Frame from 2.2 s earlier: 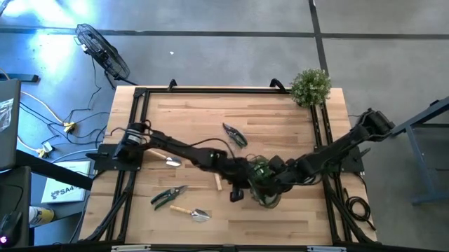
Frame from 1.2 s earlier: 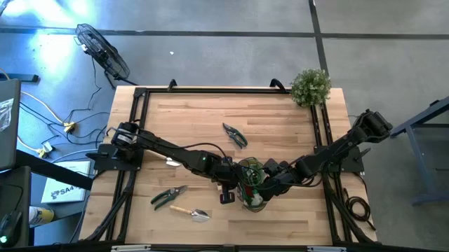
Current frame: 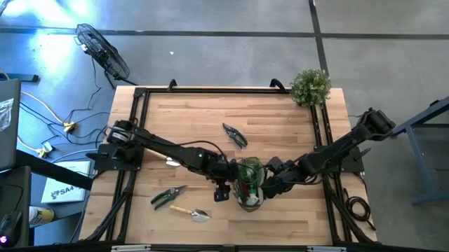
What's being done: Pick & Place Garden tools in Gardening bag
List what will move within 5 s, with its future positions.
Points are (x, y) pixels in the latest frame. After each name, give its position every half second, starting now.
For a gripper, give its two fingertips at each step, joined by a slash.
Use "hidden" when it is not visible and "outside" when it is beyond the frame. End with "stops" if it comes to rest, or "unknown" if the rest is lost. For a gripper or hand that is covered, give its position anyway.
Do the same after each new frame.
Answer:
robot's left gripper: (229, 177)/(230, 189) (212, 171)/(213, 183) (211, 175)/(205, 187) (218, 171)/(211, 182) (219, 176)/(211, 186) (222, 179)/(213, 187) (223, 180)/(214, 187) (223, 181)/(215, 187) (218, 184)/(216, 186) (221, 179)/(219, 181) (214, 177)/(212, 179)
robot's right gripper: (266, 183)/(269, 180) (276, 185)/(278, 184) (282, 196)/(282, 193) (279, 198)/(278, 194) (277, 203)/(276, 199) stops

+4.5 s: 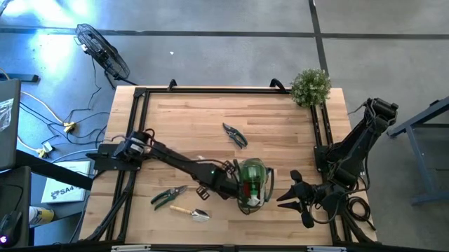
narrow wooden-handled garden tool: (209, 172) hidden hidden (207, 229) (205, 226) (220, 227) (193, 200) (173, 178) (176, 176) (190, 183) (216, 179)
robot's left gripper: (221, 179)/(219, 181) (214, 177)/(212, 179) (222, 195)/(221, 198) (206, 211)/(205, 214) (216, 227)/(216, 231) (245, 232)/(243, 236) (243, 196)/(243, 200) (170, 170)/(171, 174) (177, 161)/(178, 164) (197, 188)/(197, 192) (215, 173)/(214, 176)
robot's right gripper: (278, 206)/(277, 202) (278, 206)/(277, 202) (278, 206)/(277, 202) (276, 210)/(275, 206) (275, 224)/(273, 220) (276, 226)/(274, 221) (278, 230)/(276, 226) (279, 232)/(277, 228) (271, 225)/(269, 220) (270, 223)/(268, 219) (275, 229)/(272, 225)

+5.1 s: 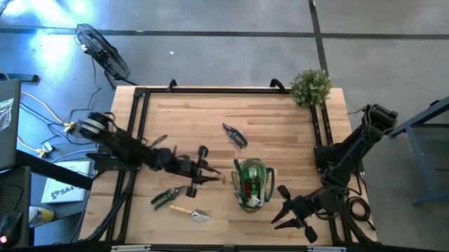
narrow wooden-handled garden tool: (220, 177) (229, 181) (234, 173) (238, 178) (238, 179) stops
robot's left gripper: (221, 176)/(220, 180) (231, 180)/(230, 184) (236, 171)/(235, 174) (243, 177)/(243, 180) (246, 173)/(243, 186) (245, 165)/(241, 180) (236, 158)/(230, 173) (206, 152)/(203, 166) (178, 157)/(179, 168) (149, 190)/(156, 199) (152, 194)/(162, 202)
robot's right gripper: (274, 229)/(272, 225) (274, 228)/(271, 224) (273, 228)/(271, 224) (273, 228)/(271, 224) (273, 228)/(271, 224) (274, 228)/(271, 224) (276, 231)/(273, 227) (276, 230)/(273, 226) (267, 221)/(265, 216) (268, 224)/(265, 219) (264, 219)/(260, 209)

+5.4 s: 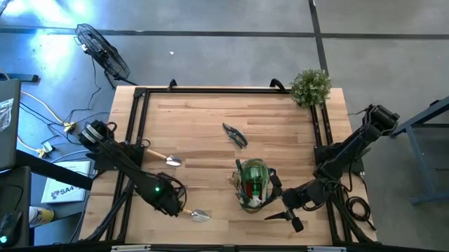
green-handled pruning shears: (168, 196) (168, 196) (168, 196) (168, 194) (174, 174) (209, 182) (232, 185) (233, 206) (235, 227) (244, 223) (253, 215)
robot's left gripper: (146, 193)/(155, 201) (149, 196)/(158, 204) (150, 198)/(157, 204) (154, 195)/(156, 197) (161, 173)/(162, 175) (210, 174)/(211, 177) (235, 162)/(237, 165) (248, 167)/(249, 170) (242, 228)/(239, 231) (251, 221)/(249, 223) (257, 215)/(255, 218)
robot's right gripper: (264, 219)/(260, 209) (264, 219)/(260, 209) (264, 219)/(260, 209) (264, 219)/(260, 209) (264, 219)/(260, 209) (266, 222)/(261, 212) (266, 212)/(263, 200) (265, 211)/(260, 195) (273, 224)/(265, 207) (271, 224)/(261, 208) (266, 223)/(256, 207)

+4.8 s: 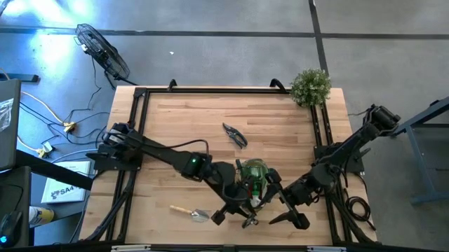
green-handled pruning shears: (251, 217) (254, 212) (257, 207) (260, 193) (261, 189) (261, 185) (261, 185) (262, 184) (263, 184) (266, 186) (268, 196)
robot's left gripper: (255, 217)/(253, 219) (258, 215)/(255, 217) (262, 206)/(261, 209) (264, 176)/(265, 179) (260, 163)/(261, 166) (259, 159)/(260, 162) (259, 159)/(260, 162) (259, 160)/(260, 163) (258, 160)/(262, 170) (249, 155)/(253, 164) (226, 171)/(230, 180)
robot's right gripper: (268, 223)/(259, 207) (262, 220)/(253, 204) (258, 216)/(251, 199) (260, 194)/(263, 178) (256, 185)/(260, 169) (253, 180)/(258, 165) (253, 174)/(259, 160) (254, 169)/(255, 168) (255, 169)/(255, 167) (266, 168)/(267, 167) (285, 185)/(285, 184)

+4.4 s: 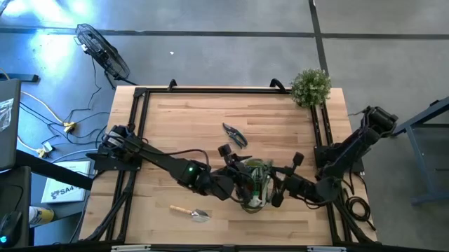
green-handled pruning shears: (265, 184) (268, 194) (270, 205) (260, 212) (226, 205) (238, 206) (252, 217) (265, 231) (272, 222) hidden hidden
robot's left gripper: (252, 156)/(256, 166) (230, 164)/(235, 173) (209, 187)/(215, 196) (205, 192)/(210, 201) (196, 204)/(201, 214) (188, 214)/(193, 225) (189, 213)/(194, 223) (189, 213)/(194, 223) (189, 213)/(194, 224) (188, 211)/(193, 222) (170, 177)/(175, 188)
robot's right gripper: (263, 168)/(263, 166) (284, 182)/(284, 181) (299, 211)/(299, 210) (252, 180)/(253, 179) (228, 183)/(228, 183) (251, 186)/(251, 185) (261, 196)/(260, 195) (280, 215)/(280, 214) (294, 215)/(293, 214) (306, 229)/(307, 228) (288, 248)/(289, 247)

